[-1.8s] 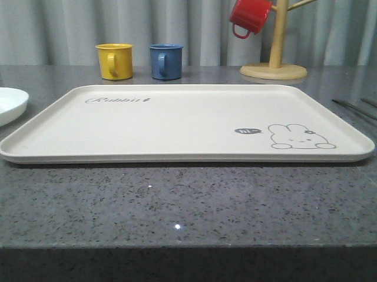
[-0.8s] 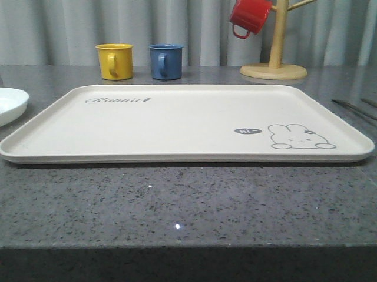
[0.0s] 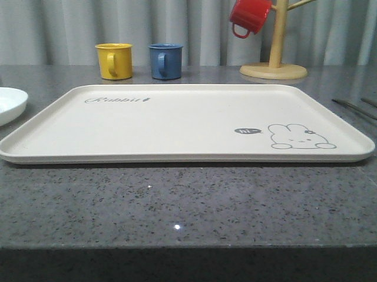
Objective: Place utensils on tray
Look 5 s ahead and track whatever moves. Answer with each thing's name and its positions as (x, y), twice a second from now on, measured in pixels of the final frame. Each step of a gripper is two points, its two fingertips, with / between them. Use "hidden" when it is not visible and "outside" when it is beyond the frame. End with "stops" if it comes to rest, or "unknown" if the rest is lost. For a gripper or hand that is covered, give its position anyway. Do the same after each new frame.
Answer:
white round plate: (8, 106) (8, 106) (8, 106) (8, 106) (8, 106) (9, 96) (25, 59) (100, 79) (116, 114) stops
robot's left gripper: outside outside outside outside outside outside (24, 36)/(25, 36) (136, 60)/(137, 60) (140, 124)/(142, 128) (109, 44)/(119, 50) outside

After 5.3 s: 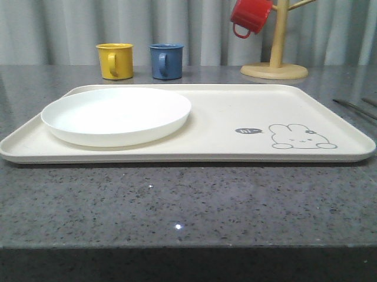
metal fork: (359, 110) (359, 110) (359, 110) (359, 110) (359, 110) (359, 110) (335, 78) (309, 44) (251, 95) (220, 120) (220, 120)
robot's right gripper: outside outside outside outside outside (373, 116)/outside outside (310, 39)/(315, 39) (235, 95)/(239, 96) (218, 110)/(223, 111) (226, 77)/(252, 82)

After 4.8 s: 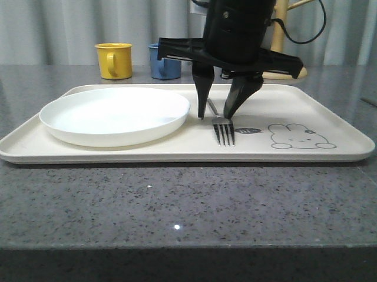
pair of metal chopsticks: (371, 103) (371, 103) (371, 103) (371, 103) hidden hidden (275, 83) (267, 106) (262, 121) stops
robot's right gripper: (208, 105)/(231, 109) (307, 38)/(337, 39) outside outside outside outside (270, 81)/(280, 83) (262, 109)/(273, 110) (257, 96)/(284, 99) (366, 46)/outside outside

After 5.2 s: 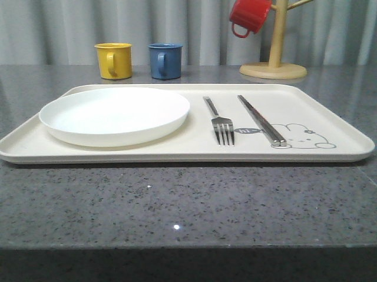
metal spoon: hidden hidden hidden (349, 65) (332, 101) (322, 123) stops
robot's right gripper: outside outside outside (374, 35)/outside (308, 99)/(314, 99) (302, 106)/(318, 108) (320, 7)/(338, 9) outside outside outside outside

